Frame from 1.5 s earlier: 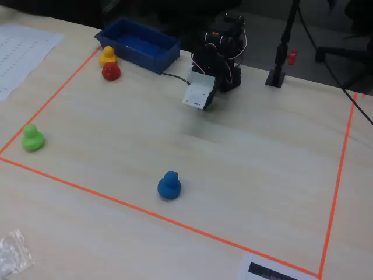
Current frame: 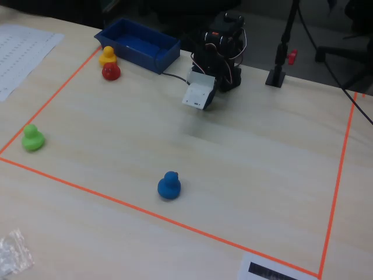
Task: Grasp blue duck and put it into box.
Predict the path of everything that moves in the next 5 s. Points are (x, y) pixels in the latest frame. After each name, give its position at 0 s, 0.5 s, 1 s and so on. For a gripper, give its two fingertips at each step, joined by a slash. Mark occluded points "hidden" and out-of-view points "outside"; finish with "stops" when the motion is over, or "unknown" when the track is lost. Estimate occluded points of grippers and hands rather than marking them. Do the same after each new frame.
blue duck: (170, 185) (170, 185) (170, 185) (170, 185) (170, 185) (170, 185) (170, 185) (170, 185) (169, 185) (167, 185) (156, 179)
gripper: (200, 110)/(201, 111) (200, 110)/(201, 111) (200, 110)/(201, 111) (199, 112)/(199, 112) (206, 110)/(213, 111) (210, 125)/(225, 126) (186, 156)/(203, 159) (164, 187)/(186, 193) (151, 194)/(174, 202) (151, 191)/(174, 198) (149, 189)/(159, 192)

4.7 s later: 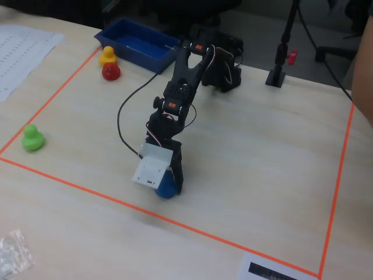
blue duck: (166, 184) (149, 175) (116, 82) (115, 24) (146, 26) (150, 39) (152, 48) hidden hidden (152, 48) (152, 48)
gripper: (151, 189)/(174, 197) (141, 181)/(147, 183) (95, 91)/(97, 93) (121, 17)/(120, 19) (152, 32)/(150, 35) (151, 39)/(150, 41) (149, 34)/(144, 46) (112, 50)/(112, 50) (202, 103)/(202, 103) (203, 108)/(203, 108) (202, 111)/(202, 111)

